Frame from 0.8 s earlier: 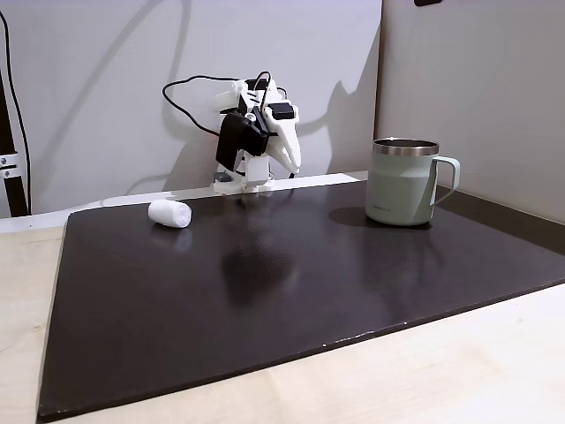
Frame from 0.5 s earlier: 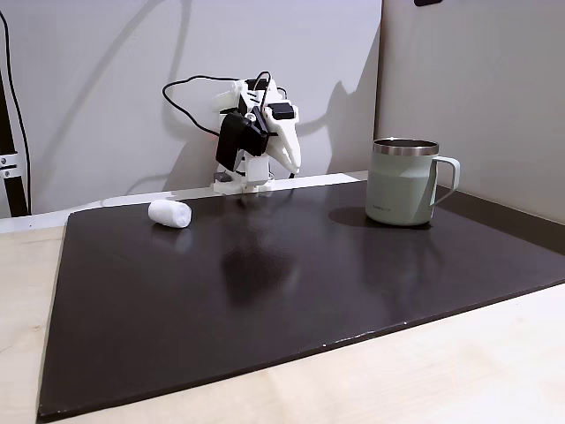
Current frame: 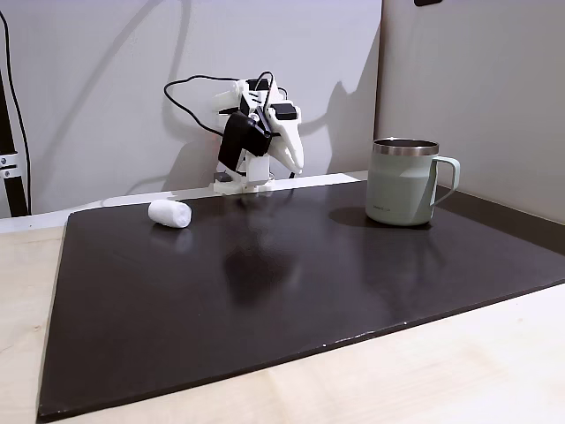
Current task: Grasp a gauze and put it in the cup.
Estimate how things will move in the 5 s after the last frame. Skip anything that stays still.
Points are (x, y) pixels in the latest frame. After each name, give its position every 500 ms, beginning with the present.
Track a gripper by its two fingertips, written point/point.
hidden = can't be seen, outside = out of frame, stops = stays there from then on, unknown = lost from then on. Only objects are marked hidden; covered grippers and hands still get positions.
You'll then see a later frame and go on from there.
white gauze roll: (169, 213) (169, 213) (169, 213) (169, 213) (169, 213) (169, 213) (169, 211) (182, 178) (221, 125) (313, 114) (397, 115)
white robot gripper: (301, 168)/(298, 173) (283, 130)/(281, 134) (236, 137)/(239, 141) (195, 148)/(204, 151) (183, 176)/(192, 174) (170, 204)/(181, 198) (164, 219)/(174, 211) (175, 186)/(185, 178) (216, 132)/(224, 127) (317, 118)/(310, 117) (410, 119)/(388, 121)

